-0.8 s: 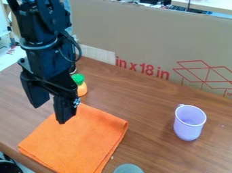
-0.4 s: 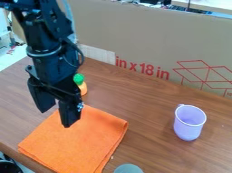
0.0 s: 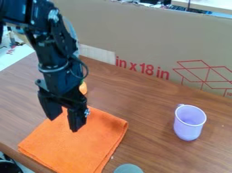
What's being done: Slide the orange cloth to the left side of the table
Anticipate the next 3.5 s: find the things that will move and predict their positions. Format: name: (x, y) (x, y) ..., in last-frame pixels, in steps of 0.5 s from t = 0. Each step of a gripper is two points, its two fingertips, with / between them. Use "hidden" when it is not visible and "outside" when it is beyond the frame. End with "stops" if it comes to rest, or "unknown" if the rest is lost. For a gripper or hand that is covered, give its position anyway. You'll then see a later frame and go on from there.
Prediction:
orange cloth: (75, 139) (73, 138) (71, 138) (51, 125) (22, 117) (20, 116) (19, 115) (17, 114)
black robot gripper: (52, 120)/(74, 131) (53, 129)/(75, 140) (54, 138)/(75, 148) (33, 124)/(55, 132) (1, 112)/(23, 120) (3, 100)/(25, 108) (5, 87)/(27, 95) (6, 77)/(28, 85)

